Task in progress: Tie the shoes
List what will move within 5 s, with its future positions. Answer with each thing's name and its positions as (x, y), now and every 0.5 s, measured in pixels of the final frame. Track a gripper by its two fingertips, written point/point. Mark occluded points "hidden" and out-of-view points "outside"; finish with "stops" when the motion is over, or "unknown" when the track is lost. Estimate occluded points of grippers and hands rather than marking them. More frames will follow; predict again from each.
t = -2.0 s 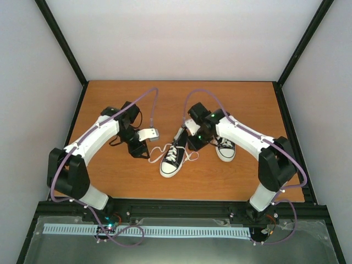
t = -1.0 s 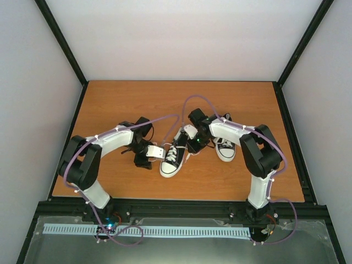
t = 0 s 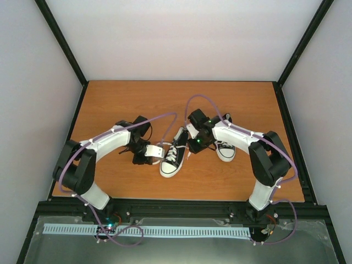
robot's left gripper: (151, 164)/(151, 164) (158, 168)/(158, 169) (161, 171)/(161, 171) (153, 156)/(153, 156) (154, 143)/(154, 144) (154, 140)/(154, 140) (153, 138)/(153, 138) (155, 135)/(155, 135) (154, 148)/(154, 149) (157, 150)/(157, 151) (161, 141)/(161, 142)
robot's right gripper: (191, 151)/(195, 148) (192, 153)/(197, 151) (189, 155)/(194, 153) (188, 154)/(196, 152) (186, 155)/(195, 152) (189, 158)/(196, 155) (195, 158)/(195, 158) (197, 144)/(197, 144) (170, 130)/(170, 130) (158, 131)/(163, 129) (177, 139)/(180, 128)

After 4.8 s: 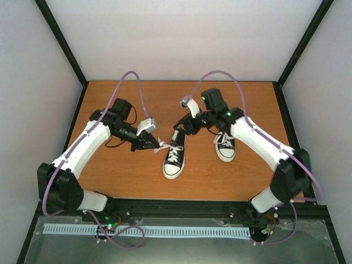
robot's left gripper: (159, 146)/(159, 146) (166, 143)/(166, 144) (167, 143)/(167, 143) (167, 142)/(167, 148) (159, 141)/(160, 152) (162, 139)/(162, 150) (163, 139)/(162, 149) (163, 141)/(162, 150) (163, 141)/(162, 150) (164, 136)/(163, 146) (146, 113)/(152, 132)
robot's right gripper: (174, 128)/(179, 123) (174, 137)/(175, 128) (173, 142)/(174, 132) (170, 138)/(170, 138) (179, 136)/(179, 136) (179, 150)/(181, 147) (178, 161)/(180, 158) (179, 160)/(180, 158) (180, 157)/(180, 156) (179, 157)/(181, 154) (180, 161)/(183, 153)

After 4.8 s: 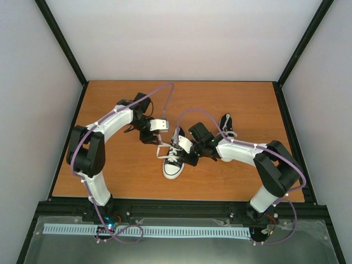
robot's left gripper: (158, 134)/(158, 144) (125, 84)/(142, 102) (113, 93)/(135, 105) (116, 128)/(134, 141) (131, 138)/(144, 152) (152, 138)/(156, 149) (158, 135)/(161, 145) (161, 140)/(163, 149) (161, 140)/(163, 150) (161, 142)/(163, 151) (163, 139)/(163, 149)
robot's right gripper: (179, 161)/(180, 156) (180, 145)/(190, 126) (189, 106)/(209, 94) (181, 127)/(193, 117) (178, 152)/(184, 145) (178, 159)/(181, 154) (179, 160)/(181, 157) (179, 159)/(180, 156) (178, 161)/(179, 159) (179, 156)/(180, 156) (179, 148)/(179, 148)

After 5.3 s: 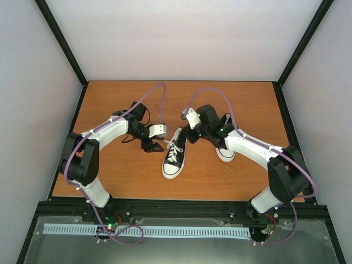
robot's left gripper: (163, 140)/(164, 151) (168, 137)/(168, 150) (171, 135)/(171, 142) (171, 140)/(171, 140) stops
robot's right gripper: (183, 130)/(183, 129) (187, 118)/(187, 117) (189, 117)/(190, 116) (189, 121)/(190, 121) (181, 131)/(181, 131) (176, 146)/(176, 146) (179, 146)/(182, 142) (175, 152)/(178, 148) (172, 146)/(176, 143) (169, 146)/(171, 145) (171, 158)/(171, 158)

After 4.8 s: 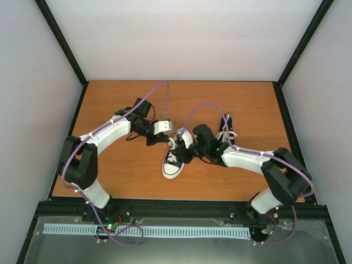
robot's left gripper: (169, 141)/(169, 141) (170, 142)/(170, 142) (167, 139)/(167, 153) (167, 142)/(167, 153) (166, 149)/(166, 149) (159, 142)/(159, 143) (154, 159)/(154, 160) (163, 146)/(163, 157) (161, 149)/(161, 149) (140, 148)/(140, 148) (136, 144)/(136, 144)
robot's right gripper: (172, 152)/(172, 152) (176, 156)/(176, 156) (183, 153)/(183, 153) (186, 149)/(186, 149) (187, 147)/(188, 147) (192, 147)/(192, 147) (189, 153)/(189, 153) (187, 154)/(187, 154) (197, 151)/(197, 151) (208, 160)/(208, 160) (217, 157)/(217, 157)

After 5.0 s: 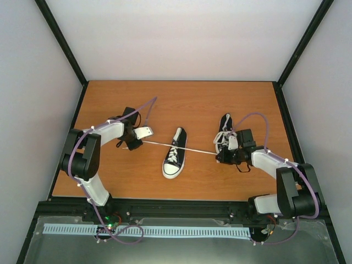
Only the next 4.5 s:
white shoelace: (174, 150) (179, 152) (181, 155) (181, 154) (179, 154) stops
robot's left gripper: (136, 144)/(136, 144) (156, 156)/(156, 156) (167, 166)/(167, 166) (164, 160)/(164, 161) (147, 153)/(147, 153) (136, 146)/(136, 146) (142, 146)/(142, 146) (151, 145)/(151, 145) (155, 145)/(155, 145) (156, 145)/(156, 146)
robot's right gripper: (217, 157)/(217, 157) (208, 158)/(208, 158) (207, 158)/(207, 158) (206, 156)/(206, 156) (212, 159)/(212, 159) (218, 163)/(218, 163) (201, 159)/(201, 159) (187, 156)/(195, 151) (171, 152)/(174, 141) (169, 143)/(169, 143)

